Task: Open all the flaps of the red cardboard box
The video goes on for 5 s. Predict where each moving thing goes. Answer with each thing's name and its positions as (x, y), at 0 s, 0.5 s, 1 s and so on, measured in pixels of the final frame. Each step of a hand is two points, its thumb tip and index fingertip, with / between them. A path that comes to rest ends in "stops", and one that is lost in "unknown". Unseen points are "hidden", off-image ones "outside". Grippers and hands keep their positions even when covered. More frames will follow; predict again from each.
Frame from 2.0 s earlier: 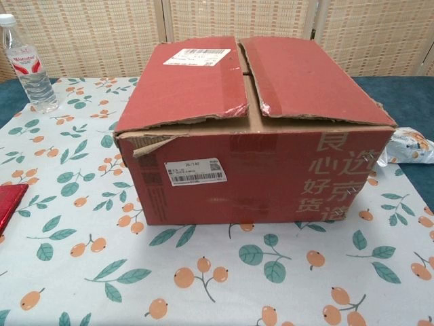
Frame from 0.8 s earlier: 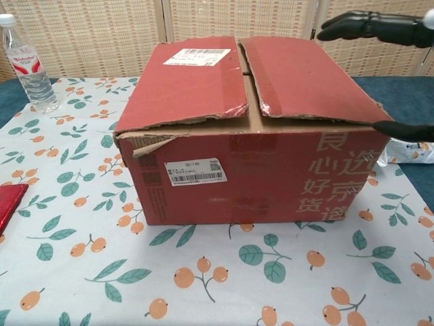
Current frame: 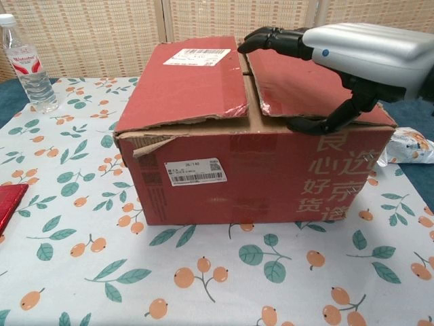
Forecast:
left robot hand: outside outside outside (0, 177)/(4, 103) (19, 163)/(44, 88) (76, 137)/(108, 71) (138, 123)/(161, 68) (191, 126)/(205, 71) (226, 126)/(237, 70) (240, 123)/(250, 71) (243, 113)/(255, 55)
right robot hand: (288, 124)/(238, 50) (308, 82)/(271, 14) (353, 42)/(329, 0) outside outside outside outside outside outside outside outside

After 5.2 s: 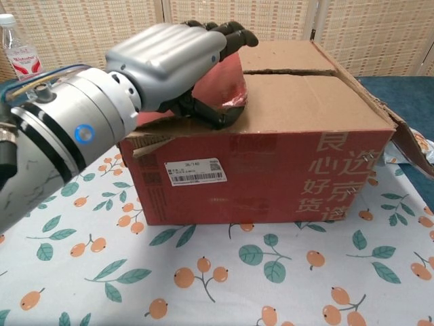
left robot hand: (243, 107)/(257, 43) (218, 52)/(227, 0) (94, 8)/(86, 0) (20, 0)/(7, 0) outside outside outside outside outside outside outside
right robot hand: outside outside outside outside (412, 1)/(380, 0) (351, 58)/(317, 15) (309, 76)/(277, 34) (290, 73)/(259, 35) (282, 43)/(255, 7) outside outside

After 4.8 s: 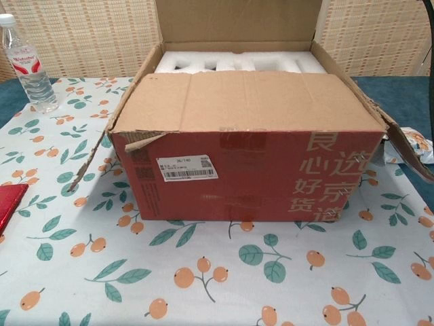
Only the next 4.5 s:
red cardboard box: (245, 131) (245, 131) (245, 131) (245, 131) (245, 131) (245, 131) (245, 132) (244, 133) (244, 135) (244, 140)
right robot hand: outside outside (270, 0)/(261, 0) (297, 20)/(287, 2) (294, 40)/(283, 15) (283, 51)/(274, 24) (299, 26)/(288, 7) (325, 0)/(312, 0) outside (378, 33)/(360, 5)

